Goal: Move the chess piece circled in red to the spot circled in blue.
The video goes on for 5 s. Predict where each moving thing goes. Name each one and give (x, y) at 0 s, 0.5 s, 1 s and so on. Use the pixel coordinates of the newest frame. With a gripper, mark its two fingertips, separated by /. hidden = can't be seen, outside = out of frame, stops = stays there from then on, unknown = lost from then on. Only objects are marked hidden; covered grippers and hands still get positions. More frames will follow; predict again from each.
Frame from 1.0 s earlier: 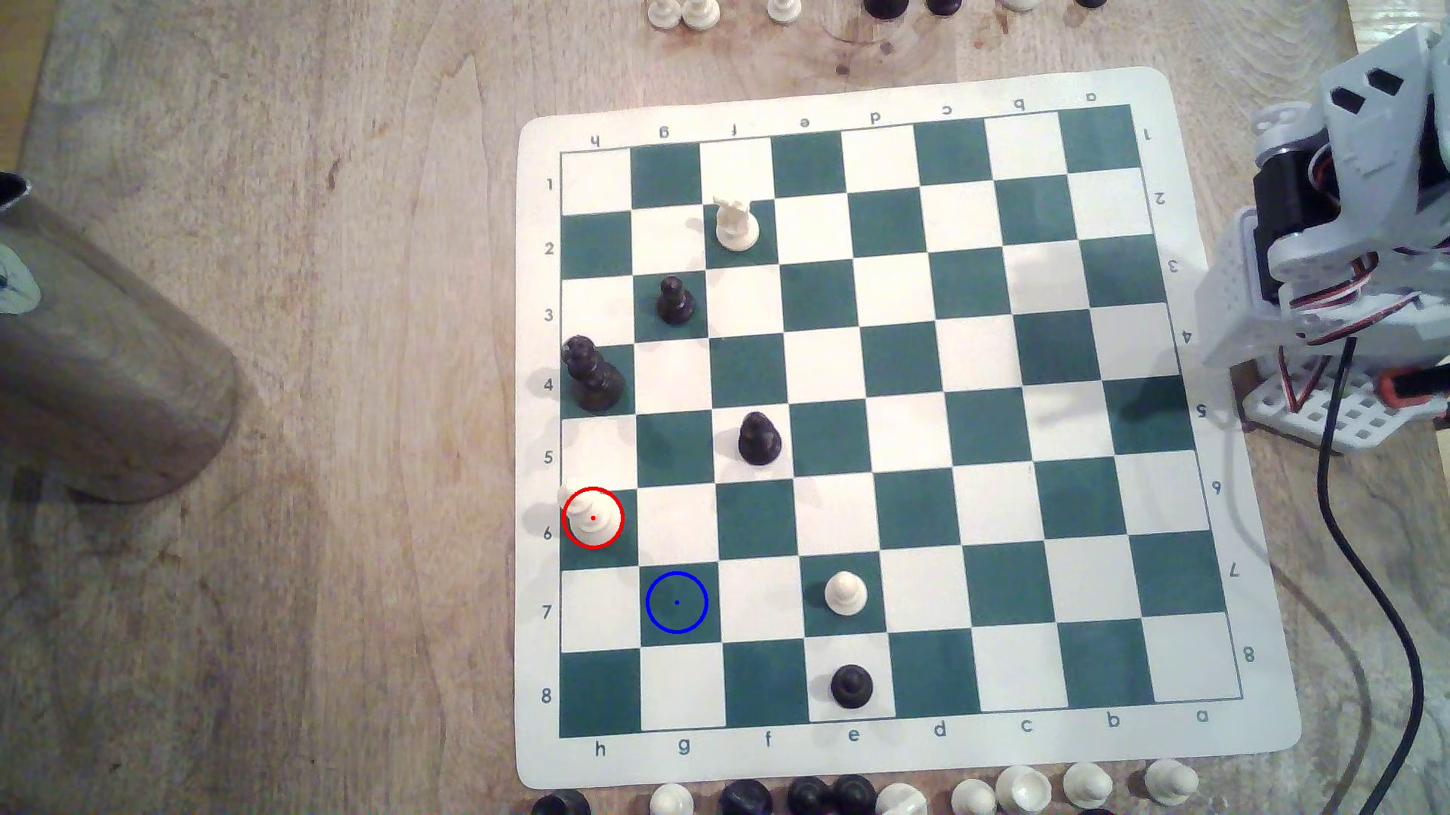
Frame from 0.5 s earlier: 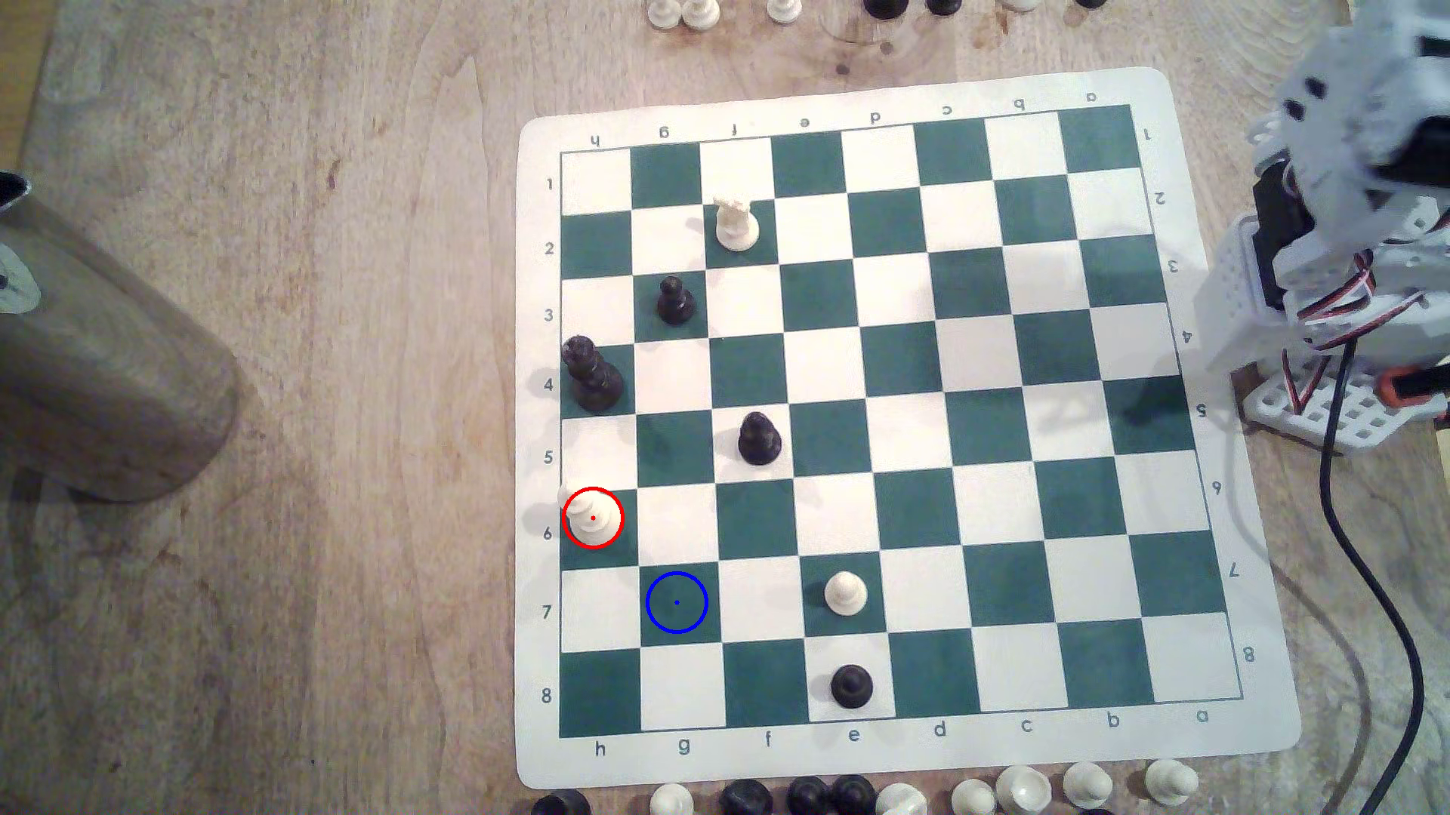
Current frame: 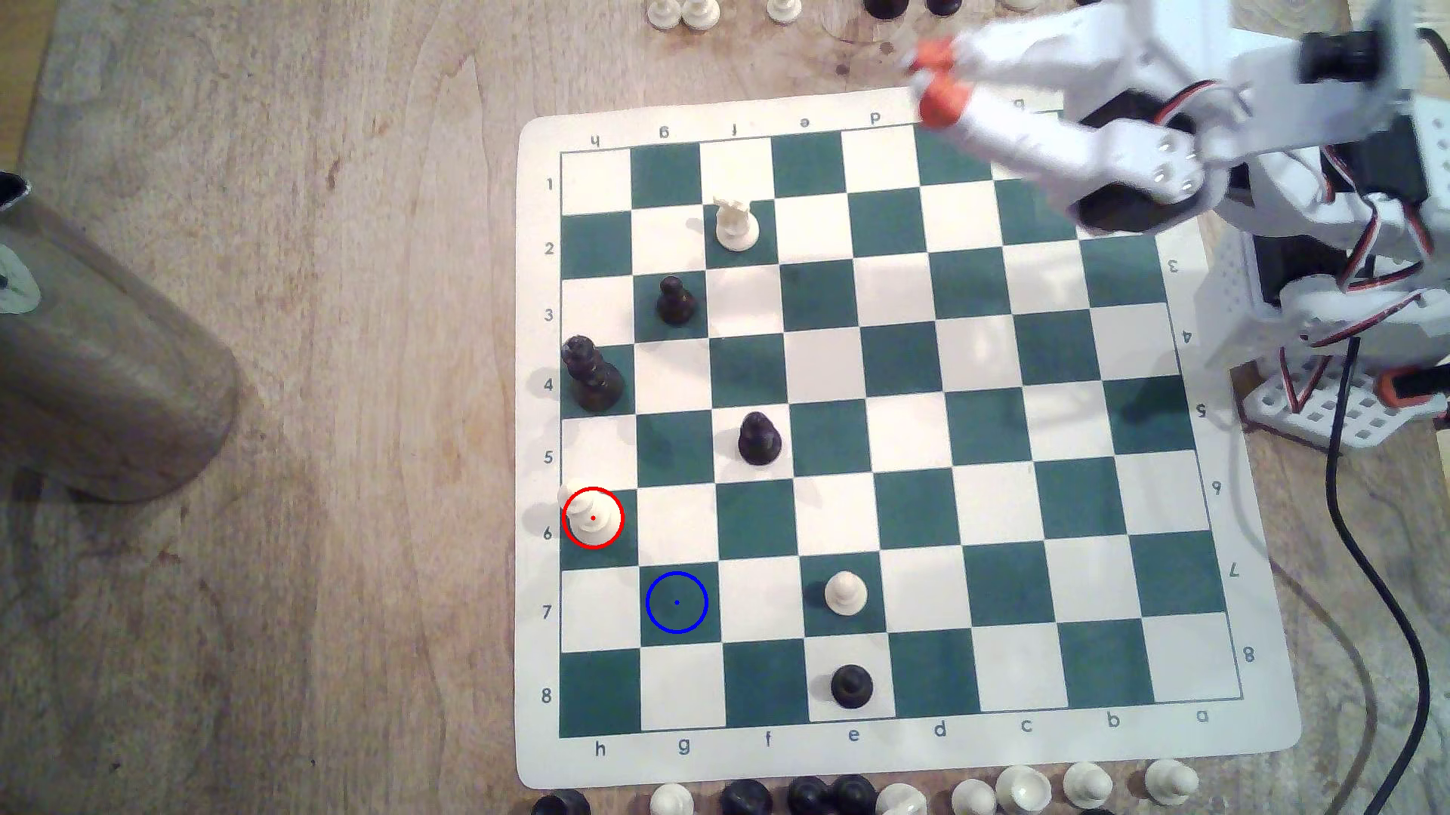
white chess piece: (589, 514) (589, 514) (589, 514) (589, 514) (589, 514) (589, 514) (589, 514) (600, 533) (618, 566) (636, 598) (651, 605)
gripper: (915, 66)/(915, 67) (792, 266)/(792, 267) (712, 386)/(726, 424) (664, 445)/(677, 481) (611, 474)/(622, 510) (594, 487)/(605, 523) (557, 478)/(567, 515) (557, 484)/(563, 506) (556, 488)/(562, 507) (577, 559)/(587, 581) (608, 591)/(617, 612)

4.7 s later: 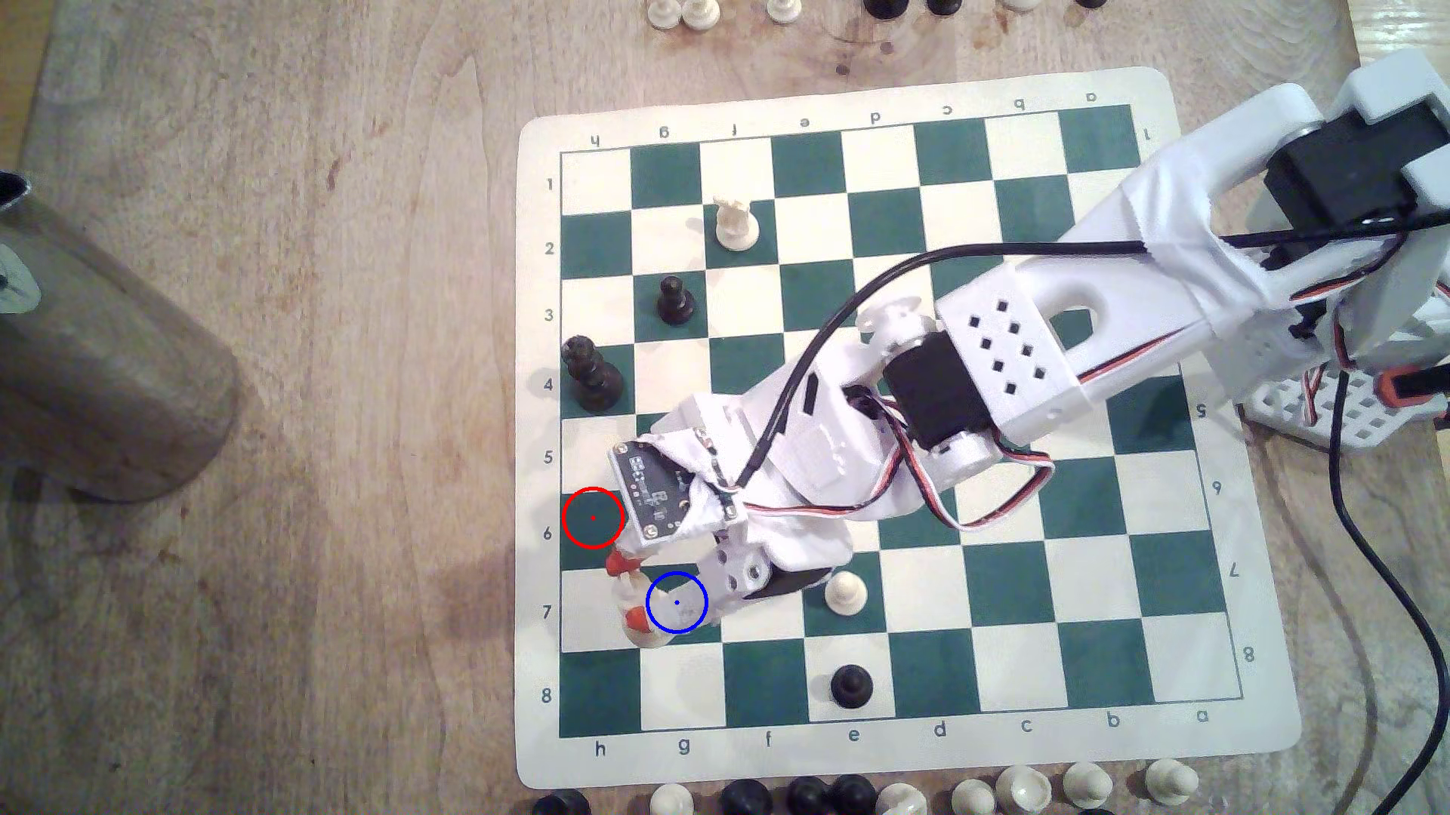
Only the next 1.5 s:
white chess piece: (643, 611) (656, 601) (667, 593) (670, 593)
gripper: (611, 587)/(621, 608) (613, 581)/(622, 601) (629, 575)/(638, 595) (643, 576)/(652, 596)

